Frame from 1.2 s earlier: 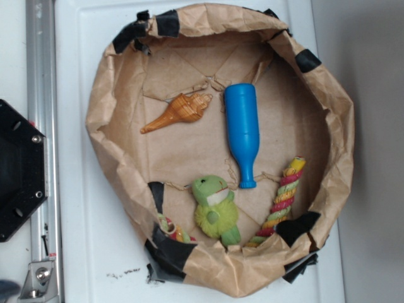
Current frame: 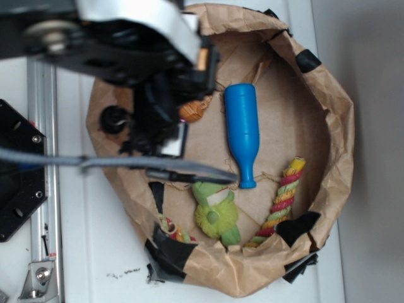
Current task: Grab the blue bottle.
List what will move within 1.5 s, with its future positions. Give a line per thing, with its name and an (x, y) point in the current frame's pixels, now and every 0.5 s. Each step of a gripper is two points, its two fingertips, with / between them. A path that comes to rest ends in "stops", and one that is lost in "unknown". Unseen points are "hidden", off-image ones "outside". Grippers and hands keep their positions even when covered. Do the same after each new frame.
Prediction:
blue plastic bottle: (242, 129) (236, 127) (232, 121) (234, 90)
orange seashell: (182, 110) (172, 119) (165, 124) (165, 124)
black robot gripper: (158, 98)/(199, 73) (195, 122)/(226, 99) (220, 130)/(241, 109) (228, 105)/(241, 77)

